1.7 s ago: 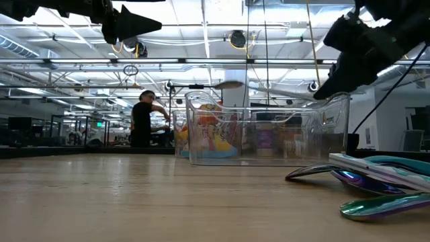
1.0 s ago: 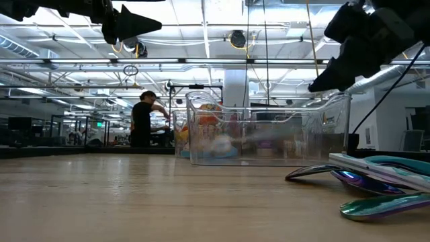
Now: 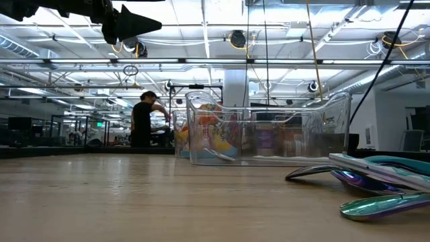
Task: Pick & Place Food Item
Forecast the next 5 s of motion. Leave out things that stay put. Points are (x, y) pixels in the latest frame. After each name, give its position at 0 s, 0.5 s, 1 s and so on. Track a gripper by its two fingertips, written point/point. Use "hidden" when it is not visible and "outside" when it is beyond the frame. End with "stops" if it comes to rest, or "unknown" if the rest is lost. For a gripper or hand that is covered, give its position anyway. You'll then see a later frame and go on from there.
green iridescent spoon: (400, 204) (400, 204) (399, 204) (398, 203) (396, 202) (404, 201) (399, 184) (412, 153) (418, 138) hidden hidden
teal plastic spoon: (404, 164) (403, 162) (400, 163) (394, 168) (388, 172) (390, 172) (381, 165) (370, 149) (372, 154) (376, 169) (376, 169)
gold iridescent spoon: (404, 182) (404, 181) (401, 180) (395, 181) (390, 182) (390, 182) (388, 172) (384, 152) (385, 154) (391, 170) (391, 170)
dark metal spoon: (359, 175) (359, 175) (355, 175) (345, 175) (335, 175) (335, 175) (336, 175) (341, 174) stops
purple iridescent spoon: (386, 186) (386, 186) (382, 186) (373, 187) (363, 188) (363, 188) (342, 187) (321, 188) stops
spoon with white and teal handle: (388, 173) (385, 173) (380, 173) (373, 174) (366, 175) (370, 176) (367, 172) (357, 174) (349, 186) stops
robot's right gripper: outside outside/(397, 101) outside/(398, 146) (318, 127)/(314, 134) outside outside outside (411, 127)/(409, 127) outside outside outside

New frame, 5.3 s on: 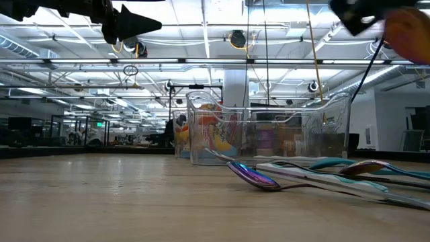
white-handled spoon: (267, 158) (267, 158) (267, 158) (282, 159) (293, 159) stops
clear plastic bin: (269, 132) (269, 132) (269, 132) (281, 132) (290, 132) stops
green iridescent spoon: (393, 24) (306, 67) (268, 114) (277, 141) (284, 155) stops
robot's left gripper: (162, 24)/outside (162, 24)/outside (162, 24)/outside (162, 24)/outside (162, 24)/outside (162, 24)/outside (162, 24)/outside (162, 24)/outside (162, 24)/outside (156, 0)/outside (112, 22)/outside
robot's right gripper: outside (269, 54)/(269, 54) (284, 119)/(284, 119) (282, 131)/(282, 131) (269, 95)/(267, 99) (288, 80)/(283, 84) (253, 104)/(253, 104) outside outside outside outside

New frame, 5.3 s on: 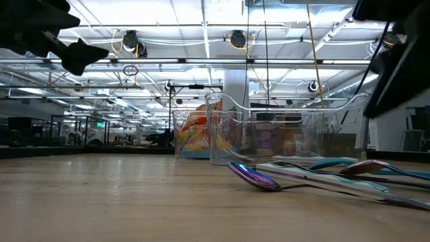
teal plastic spoon: (376, 169) (376, 169) (372, 169) (367, 113) (311, 68) (276, 81) (285, 125) (287, 146) (288, 156) stops
robot's left gripper: (109, 51)/(80, 21) (106, 54)/(80, 32) stops
robot's right gripper: (376, 75)/(363, 91) (400, 161)/(391, 161) (395, 165)/(393, 164) (389, 124)/(389, 124) outside (268, 76)/(267, 76) (284, 124)/(284, 125) (285, 130)/(285, 131) (279, 95)/(277, 100) outside outside/(366, 59)

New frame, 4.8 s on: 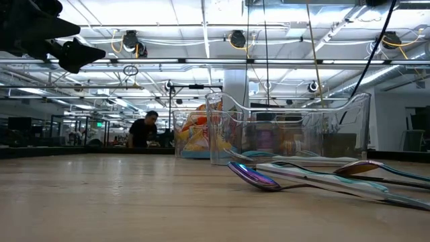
gold iridescent spoon: (388, 170) (388, 170) (413, 167) (416, 167) (415, 166) (401, 120) (369, 67) (326, 105) (284, 142) (275, 154) (275, 155)
robot's right gripper: outside outside/(415, 116) outside outside outside outside outside (272, 61)/(272, 61) (287, 110)/(286, 110) outside outside

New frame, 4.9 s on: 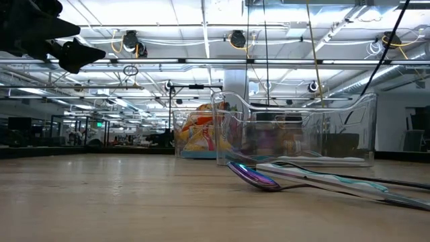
dark metal spoon: (343, 175) (343, 175) (343, 175) (343, 175) (342, 174) (338, 163) (327, 116) (297, 67) (288, 84) (290, 129) (288, 149)
robot's right gripper: outside (313, 17)/(300, 43) (291, 130)/(287, 132) (314, 151)/(309, 151) (296, 164)/(291, 164) (296, 160)/(296, 160) (298, 87)/(298, 87) outside (278, 100)/(277, 100) (276, 113)/(275, 114) outside

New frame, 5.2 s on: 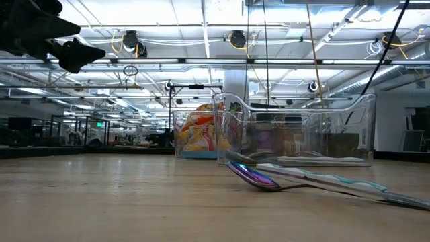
purple iridescent spoon: (321, 188) (321, 188) (321, 188) (321, 188) (321, 188) (262, 196) (160, 226) stops
spoon with white and teal handle: (349, 186) (349, 186) (349, 186) (349, 186) (345, 186) (305, 160) (225, 15) (325, 87) (293, 154) stops
robot's right gripper: outside outside outside outside outside outside outside (323, 75)/(323, 75) (315, 73)/(313, 77) outside outside/(203, 29)

